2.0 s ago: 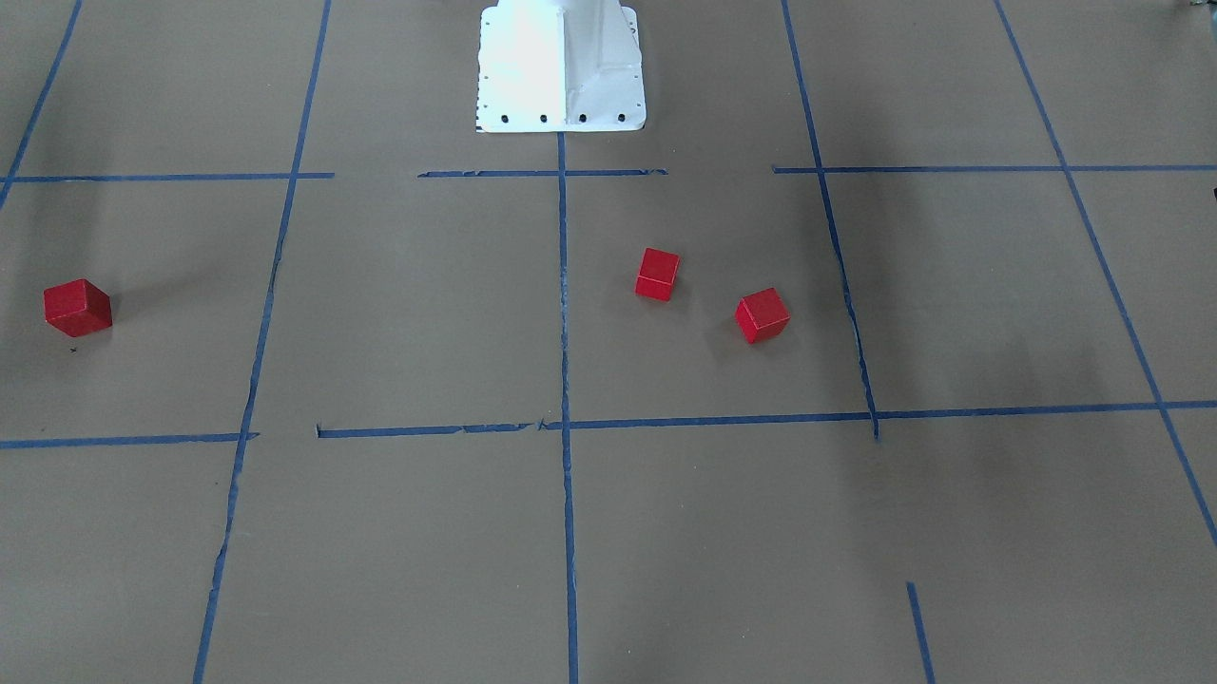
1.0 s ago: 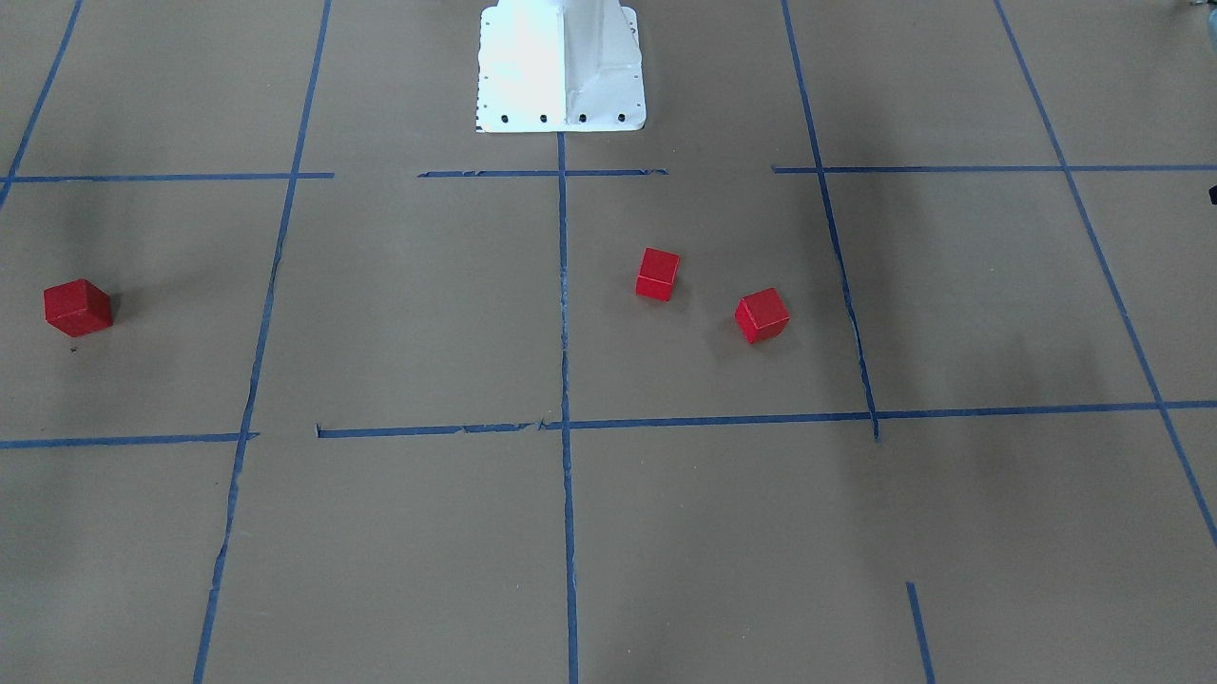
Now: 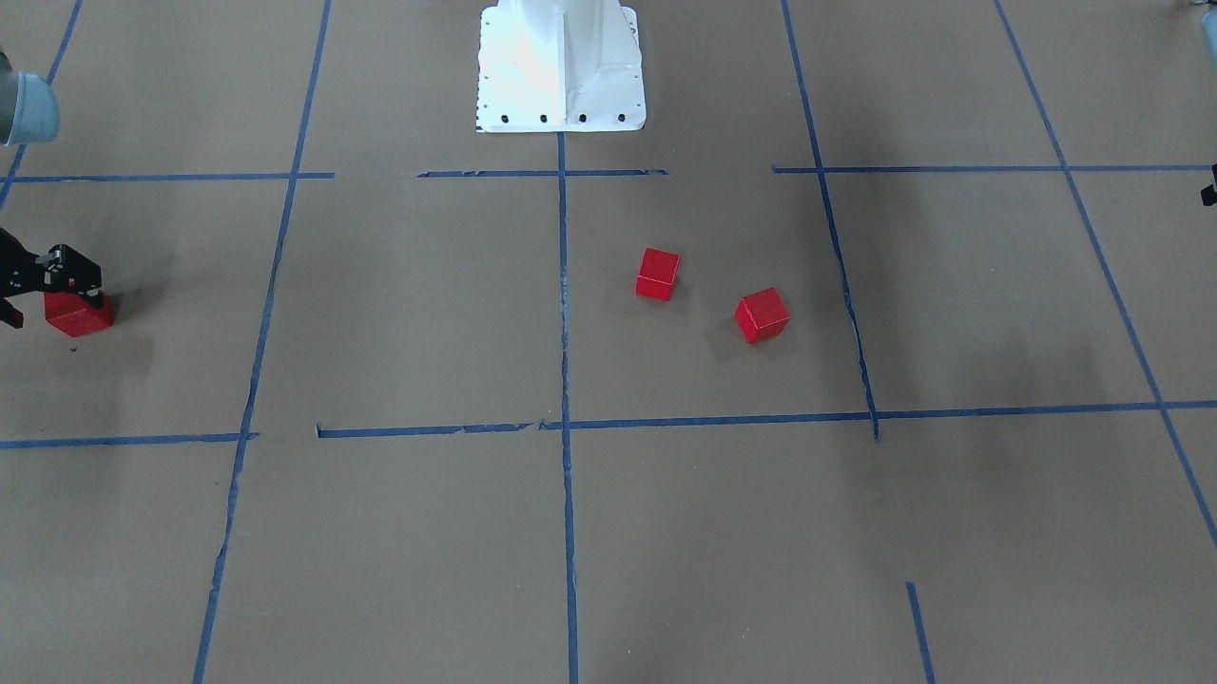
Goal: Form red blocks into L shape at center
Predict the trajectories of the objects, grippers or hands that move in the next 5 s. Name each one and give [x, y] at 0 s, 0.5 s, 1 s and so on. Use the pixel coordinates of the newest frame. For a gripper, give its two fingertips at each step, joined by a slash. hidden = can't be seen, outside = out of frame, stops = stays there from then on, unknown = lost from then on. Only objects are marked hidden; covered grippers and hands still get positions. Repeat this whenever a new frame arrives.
red cube: [78, 308] [80, 309] [83, 311] [184, 306] [341, 297] [497, 288] [560, 282] stops
robot's right gripper: [99, 306]/[25, 324] [108, 307]/[39, 324] [104, 313]/[62, 323] [197, 328]/[154, 337] [412, 314]/[370, 317] [557, 299]/[518, 298] [584, 289]/[546, 287] [583, 284]/[546, 283] [587, 282]/[542, 281] [593, 280]/[539, 280] [594, 289]/[528, 290]

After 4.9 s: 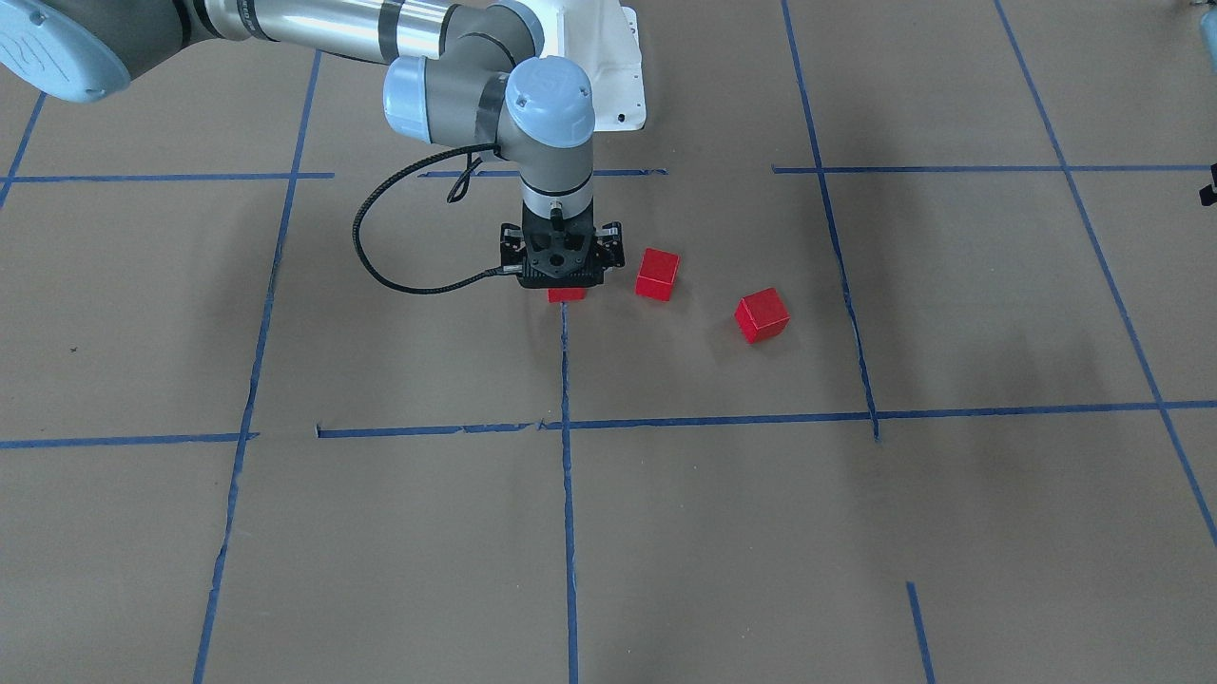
robot's left gripper: outside/[1204, 194] outside/[1196, 200] outside/[1167, 241] [1082, 273]/[1004, 250] [847, 246]/[778, 222] [762, 251]/[695, 232] [718, 276]/[654, 260] [694, 282]/[632, 269] [682, 274]/[621, 265] [675, 284]/[619, 277] [675, 291]/[625, 285]
robot's right gripper: [598, 283]/[533, 284] [545, 326]/[471, 330] [370, 390]/[287, 407] [107, 396]/[11, 429] outside outside stops

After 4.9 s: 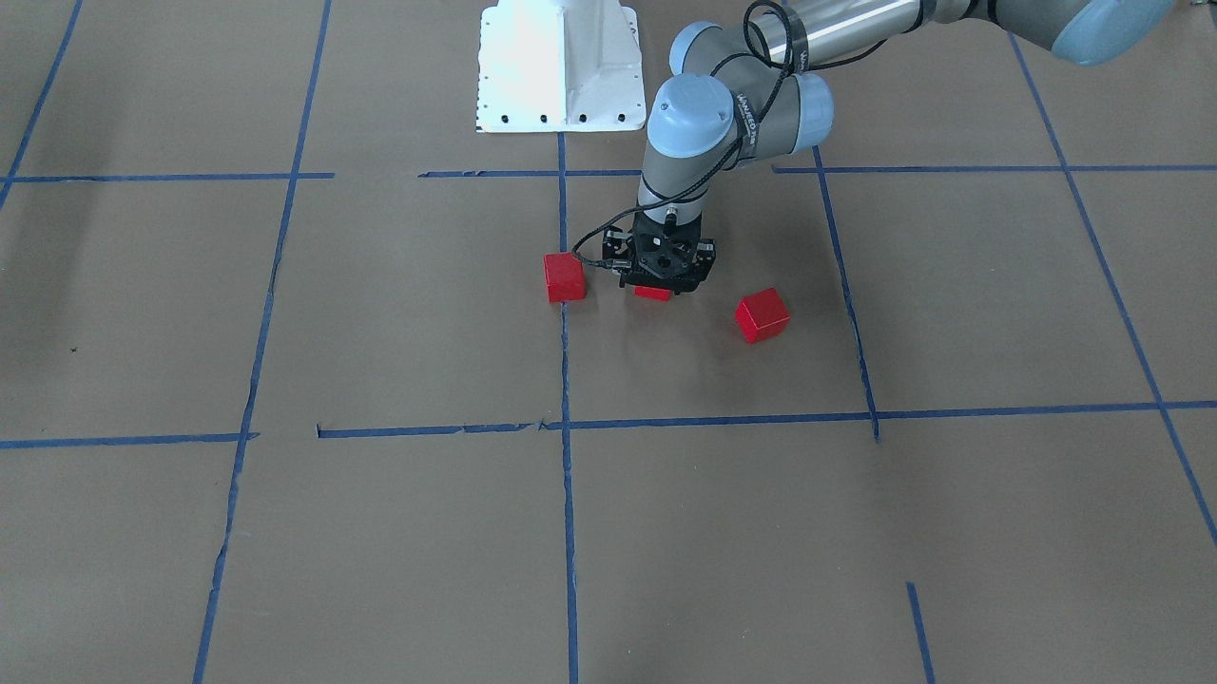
robot's left gripper: [675, 291]/[624, 284] [673, 293]/[630, 287] [675, 309]/[637, 307] [626, 336]/[587, 336] [596, 329]/[557, 330] [588, 320]/[550, 321] [587, 317]/[549, 318] stops

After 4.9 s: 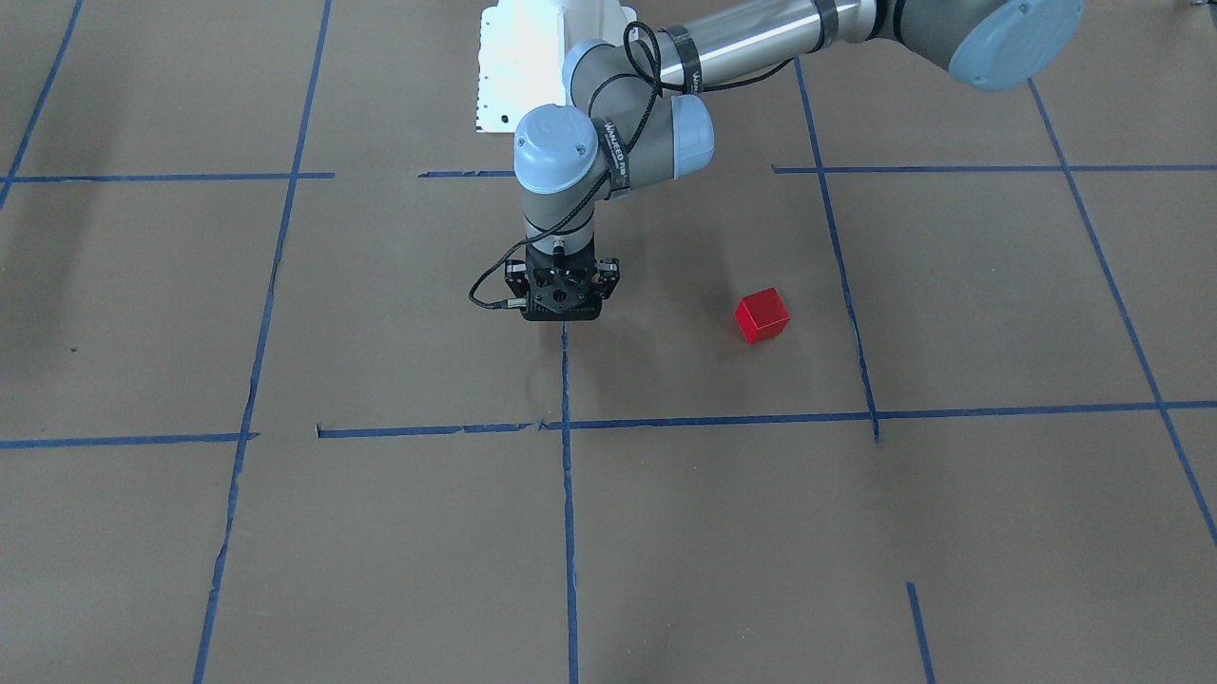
robot's left gripper: [583, 311]/[546, 312] [582, 312]/[545, 312] [582, 312]/[545, 312] [582, 311]/[545, 312] [580, 311]/[543, 311] [583, 310]/[541, 311] [586, 308]/[535, 309] [593, 311]/[525, 310] [667, 320]/[599, 302] [740, 323]/[680, 286] [761, 318]/[698, 287]

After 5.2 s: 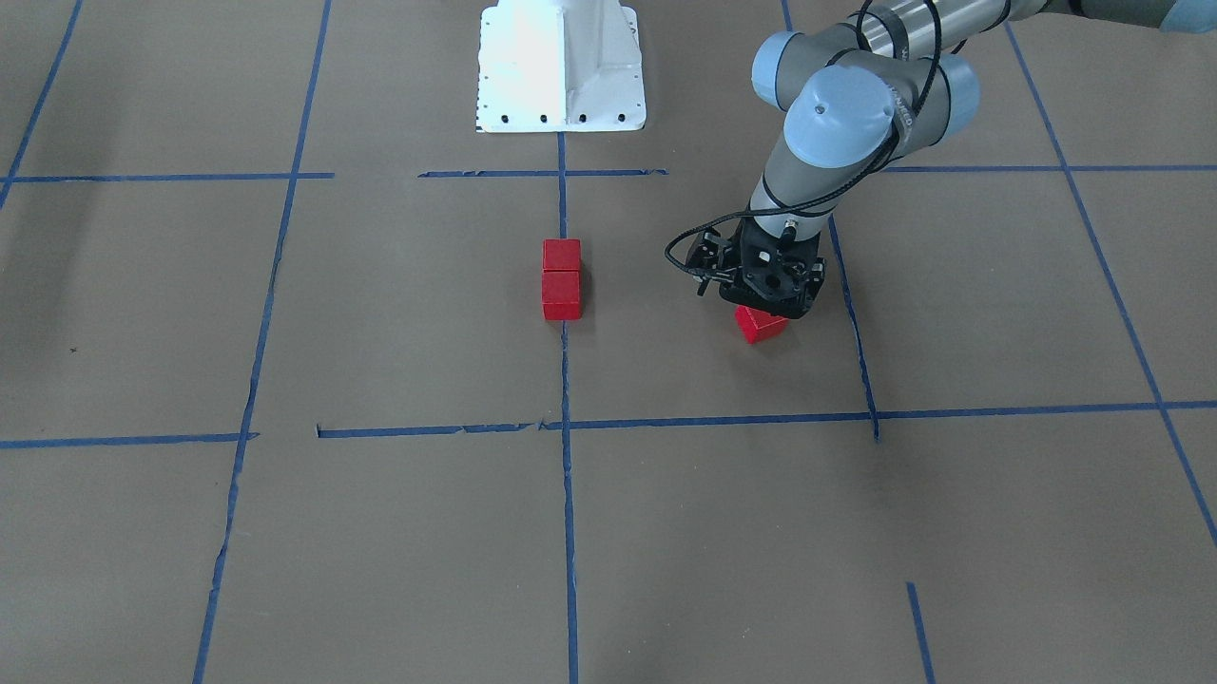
red cube: [761, 315] [761, 315] [761, 315] [761, 315] [760, 316] [760, 318] [759, 320] [748, 321] [709, 319] [669, 317] [637, 306]
robot's left gripper: [771, 310]/[705, 292] [796, 290]/[732, 299] [796, 293]/[738, 308] [793, 298]/[738, 315] [788, 302]/[736, 319] [778, 310]/[742, 322] [780, 313]/[745, 325] [762, 315]/[729, 329] [722, 315]/[701, 342] [672, 304]/[663, 336] [629, 298]/[621, 331]

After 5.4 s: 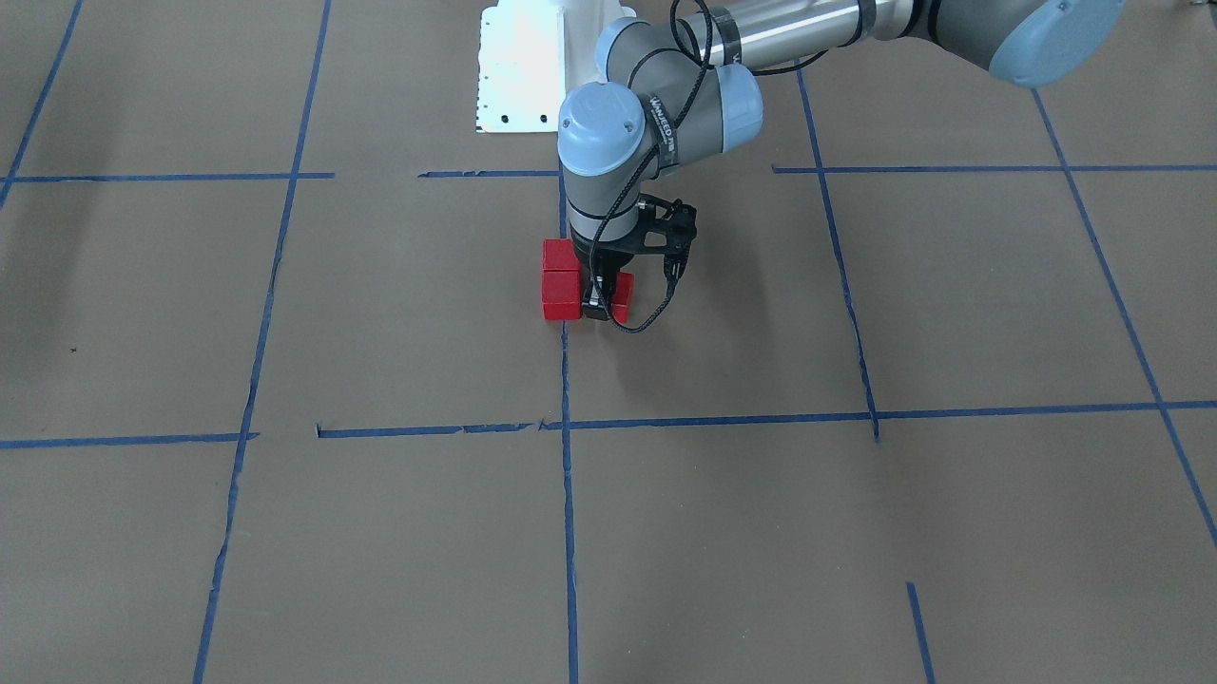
robot's left gripper: [612, 285]/[604, 318] [601, 287]/[594, 319] [603, 287]/[596, 320] [604, 287]/[597, 320] [603, 287]/[596, 320] [602, 286]/[596, 319] [610, 277]/[596, 324] [612, 252]/[591, 306] [695, 223]/[657, 271] [850, 248]/[790, 279] [1063, 271]/[986, 277]

